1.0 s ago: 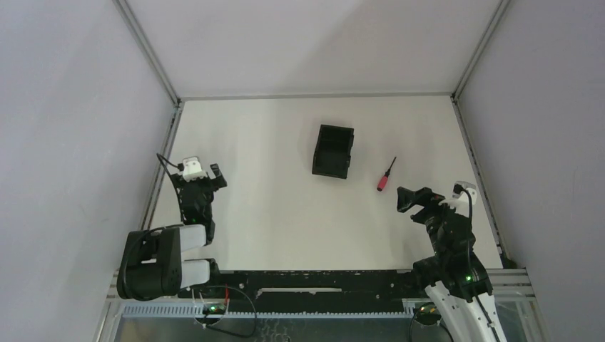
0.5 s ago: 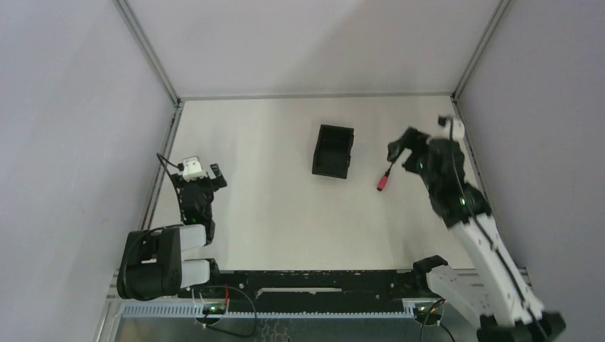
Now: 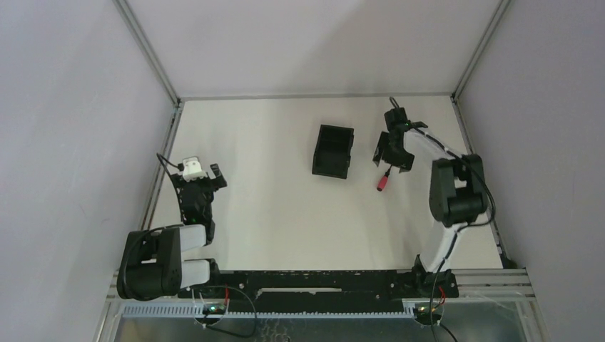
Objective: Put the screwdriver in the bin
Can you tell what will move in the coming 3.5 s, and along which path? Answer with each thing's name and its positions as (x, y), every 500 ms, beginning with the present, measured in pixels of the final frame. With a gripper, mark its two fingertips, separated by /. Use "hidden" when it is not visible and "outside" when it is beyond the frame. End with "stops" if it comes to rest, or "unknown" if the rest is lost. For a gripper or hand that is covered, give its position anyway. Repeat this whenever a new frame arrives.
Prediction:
red-handled screwdriver: (387, 175) (386, 176) (390, 146) (328, 139) (332, 151) (333, 154) stops
right gripper: (376, 165)/(401, 172) (382, 174)/(389, 175) (388, 145)/(393, 146) (326, 141)/(332, 139) (330, 153)/(335, 151) (343, 167)/(353, 166) (356, 181)/(371, 182) (370, 205)/(387, 209)

